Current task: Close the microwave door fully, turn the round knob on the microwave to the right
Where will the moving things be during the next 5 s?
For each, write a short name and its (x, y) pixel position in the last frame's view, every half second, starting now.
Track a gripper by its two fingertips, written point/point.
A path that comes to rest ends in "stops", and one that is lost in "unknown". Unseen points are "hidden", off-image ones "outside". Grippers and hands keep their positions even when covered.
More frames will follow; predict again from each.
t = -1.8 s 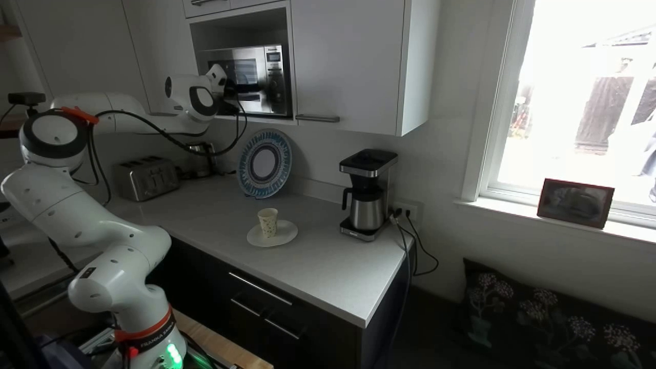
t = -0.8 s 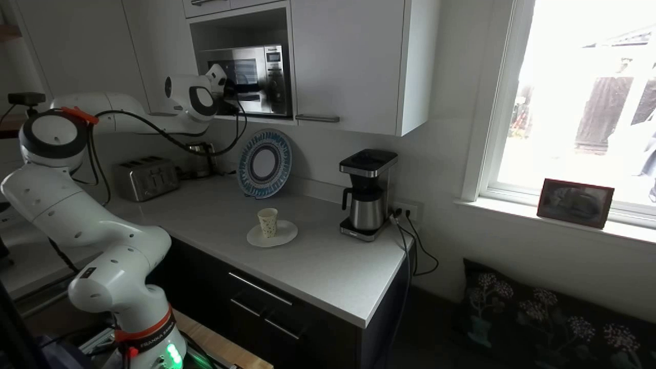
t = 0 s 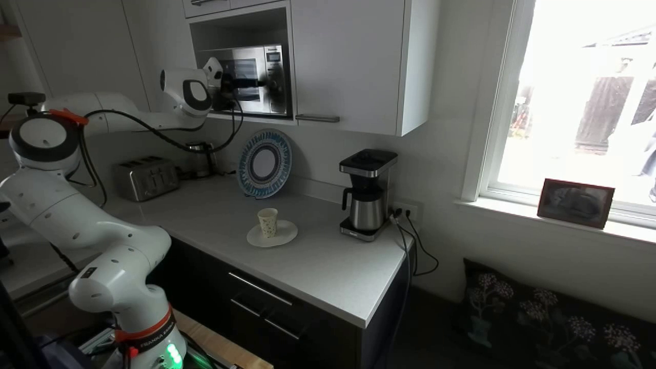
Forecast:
gripper: (261, 84)/(251, 86) (265, 84)/(256, 89) (271, 91)/(260, 94) (271, 87)/(260, 91) (273, 83)/(263, 88) (272, 81)/(261, 86) (274, 80)/(262, 85) (280, 81)/(267, 88) (281, 80)/(268, 88) (278, 84)/(273, 88) (278, 83)/(273, 87)

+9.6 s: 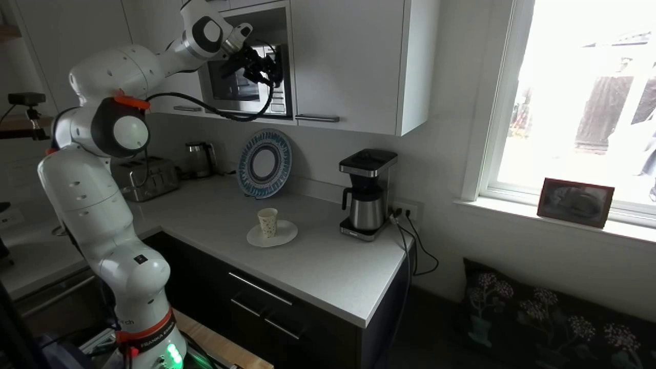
gripper: (279, 81)/(273, 85) (279, 81)/(270, 87) (278, 81)/(273, 85) (278, 81)/(273, 84) (278, 83)/(273, 84) (277, 83)/(273, 83) (276, 84)/(273, 82) (281, 83)/(275, 79) (283, 76)/(271, 73) (274, 57)/(262, 60) (260, 52)/(249, 60)

